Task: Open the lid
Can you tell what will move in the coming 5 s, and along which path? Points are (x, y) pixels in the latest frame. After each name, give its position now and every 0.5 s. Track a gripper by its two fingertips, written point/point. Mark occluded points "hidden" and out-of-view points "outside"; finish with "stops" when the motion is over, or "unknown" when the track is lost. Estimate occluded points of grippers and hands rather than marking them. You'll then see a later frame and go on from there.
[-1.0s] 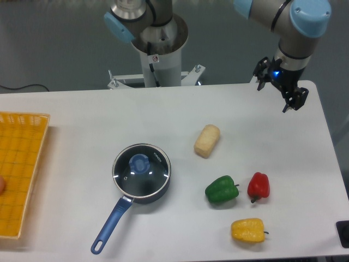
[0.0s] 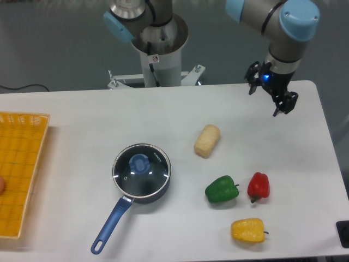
gripper: (277, 114)/(254, 94) (257, 119)/(234, 100) (235, 127)/(214, 106) (201, 142)/(185, 119) (182, 156)/(168, 131) (163, 170)/(152, 144) (150, 175)/(141, 148) (146, 180)/(137, 153) stops

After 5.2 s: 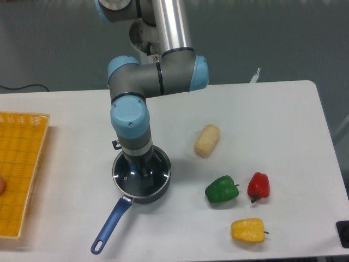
glass pot lid with blue knob: (142, 170) (142, 170) (142, 170) (141, 171) (140, 171) (139, 170) (139, 169) (143, 168) (153, 165) (166, 161) (177, 158)
gripper: (147, 181)/(139, 153) (147, 180)/(139, 153) (145, 177)/(140, 155) (145, 176)/(140, 157) (144, 175)/(140, 158) (144, 174)/(140, 159) (144, 172)/(140, 160) (146, 170)/(143, 159) (159, 167)/(155, 156) (171, 163)/(166, 152) unknown

